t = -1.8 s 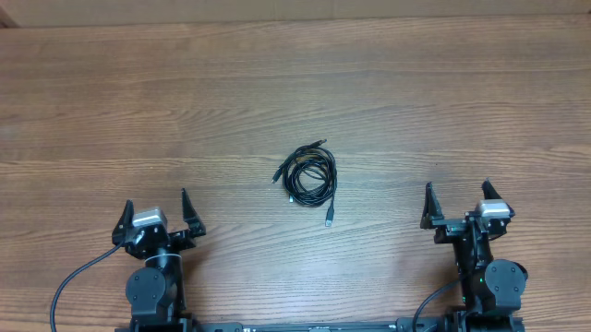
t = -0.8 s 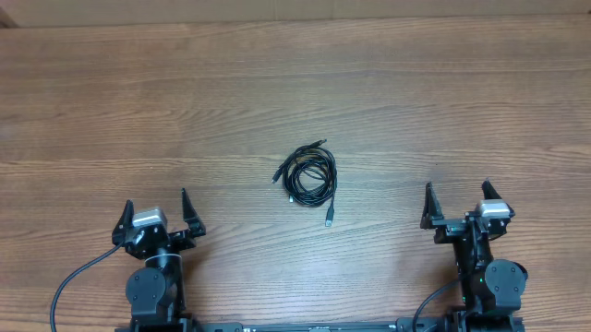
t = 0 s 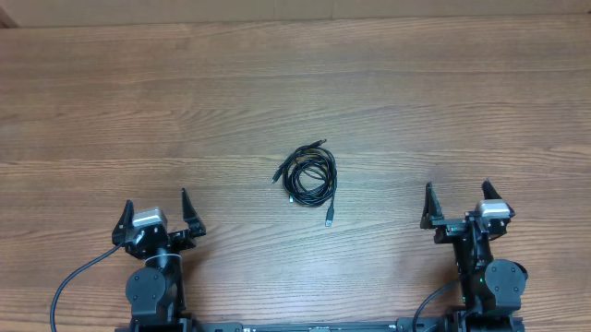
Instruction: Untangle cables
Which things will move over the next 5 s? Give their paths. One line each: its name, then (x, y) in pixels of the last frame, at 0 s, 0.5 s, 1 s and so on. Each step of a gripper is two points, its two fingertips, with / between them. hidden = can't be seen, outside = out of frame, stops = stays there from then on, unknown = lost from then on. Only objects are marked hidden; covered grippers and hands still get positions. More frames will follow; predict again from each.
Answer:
robot's left gripper: (132, 201)/(183, 190) (132, 201)/(183, 190) (132, 201)/(183, 190) (132, 201)/(183, 190) (132, 201)/(183, 190) (132, 201)/(183, 190) (133, 201)/(183, 190) (178, 178)/(224, 199) (183, 176)/(233, 194) (222, 167)/(260, 167) (261, 160)/(308, 158)
robot's right gripper: (430, 187)/(481, 183) (430, 187)/(481, 183) (430, 188)/(481, 183) (430, 187)/(481, 183) (430, 187)/(481, 183) (430, 187)/(481, 183) (390, 212)/(428, 188) (390, 245)/(420, 199) (413, 215)/(452, 194) (407, 203)/(439, 205) (416, 186)/(449, 207)

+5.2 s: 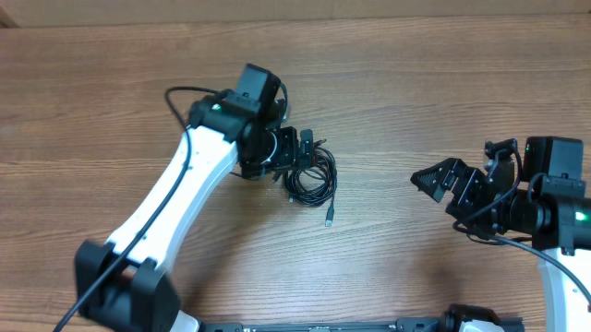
short black USB cable: (308, 172) (312, 172) (315, 173) (324, 165) (339, 151) (353, 137) (360, 144) (366, 155) (382, 153) (391, 159) (383, 187)
robot's left gripper: (273, 168)/(317, 160) (294, 173)/(328, 159) (310, 166)/(311, 166) (339, 136)/(340, 136) (344, 113)/(344, 113) (356, 120)/(356, 120) (372, 135)/(372, 135) (384, 145)/(384, 145) (380, 154)/(380, 154) (347, 163)/(347, 163) (316, 162)/(316, 162)
robot's right gripper: (414, 185)/(447, 209) (414, 185)/(446, 209) (414, 185)/(447, 208) (414, 181)/(446, 204) (409, 174)/(439, 199) (404, 148)/(426, 172) (405, 132)/(420, 158) (372, 147)/(393, 167) (406, 153)/(438, 174) (455, 154)/(499, 179) (470, 145)/(515, 177)

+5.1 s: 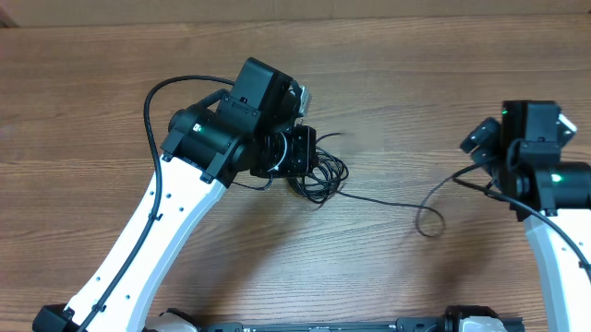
short black USB cable: (380, 194) (341, 171) (342, 162) (347, 169) (354, 173) (363, 167) (385, 131) (402, 104) (400, 105) (396, 106) (393, 107)
robot's left gripper: (315, 161)/(315, 161) (318, 154)/(318, 154) (334, 109)/(335, 109) (353, 122)/(353, 122) (357, 118)/(357, 118) (344, 129)/(372, 109) (334, 143)/(368, 134) (332, 164)/(373, 178) (336, 146)/(360, 159) (344, 149)/(355, 155) (317, 135)/(318, 135)
robot's right gripper: (478, 143)/(522, 176) (455, 138)/(492, 170) (395, 159)/(425, 160) (360, 179)/(380, 147) (353, 176)/(361, 161) (375, 120)/(375, 120) (422, 77)/(422, 77) (433, 46)/(433, 46) (429, 51)/(429, 51) (420, 56)/(420, 56) (435, 81)/(435, 81)

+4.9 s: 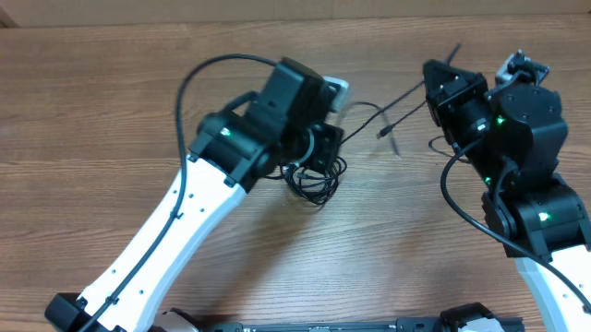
short black USB cable: (392, 109) (396, 100) (407, 97) (419, 96) (427, 89) (431, 105) (432, 98) (432, 77) (431, 76) (430, 80) (422, 89)
robot's left gripper: (336, 145)/(337, 145) (261, 135)/(312, 131) (259, 136)/(310, 132) (278, 109)/(325, 102) (274, 121)/(321, 115) (269, 128)/(316, 121) (294, 138)/(333, 153) (363, 119)/(392, 158) (381, 75)/(416, 120) (406, 79)/(407, 80) (410, 77)/(410, 77)
robot's right gripper: (427, 75)/(427, 75) (473, 62)/(473, 62) (505, 27)/(505, 27) (542, 7)/(542, 7) outside (522, 17)/(522, 17) outside outside (479, 4)/(479, 4) (473, 8)/(473, 8) (490, 16)/(497, 35)

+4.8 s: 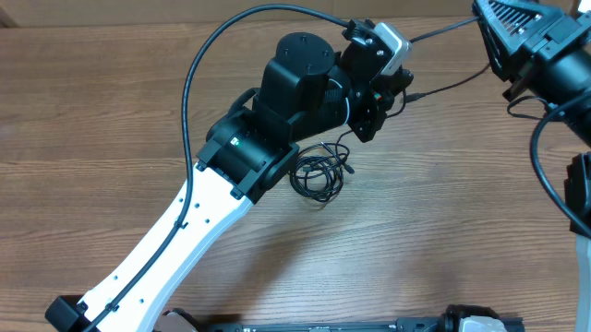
short black USB cable: (425, 81) (419, 102) (415, 117) (423, 118) (421, 113) (430, 76) (435, 51) (448, 60) (462, 74) (471, 83) (471, 83)
robot's left gripper: (409, 77)/(409, 78) (416, 59)/(416, 59) (417, 36)/(417, 36) (433, 40)/(433, 40) (427, 43)/(445, 48) (377, 65)/(427, 72) (354, 99)/(404, 112) (349, 108)/(397, 124) (317, 127)/(366, 134) (273, 158)/(322, 154) (265, 170)/(315, 167)
robot's right gripper: (476, 14)/(476, 14) (467, 45)/(503, 73) (426, 97)/(471, 88) (424, 96)/(457, 80) (440, 74)/(440, 74) (509, 26)/(509, 26) outside (531, 15)/(559, 51) (505, 71)/(536, 110) (440, 87)/(474, 120) (410, 95)/(445, 123)

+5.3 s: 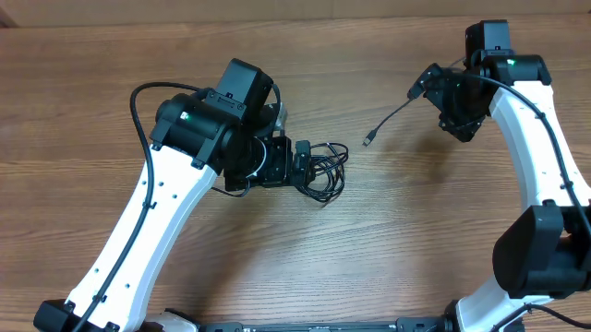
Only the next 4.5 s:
robot's right gripper: (411, 99)/(445, 128) (411, 76)/(445, 104) (421, 75)/(448, 96) (412, 99)/(430, 114) (386, 119)/(401, 129) (382, 118)/(395, 127) (380, 119)/(387, 124) (383, 111)/(383, 111) outside (495, 28)/(527, 58)

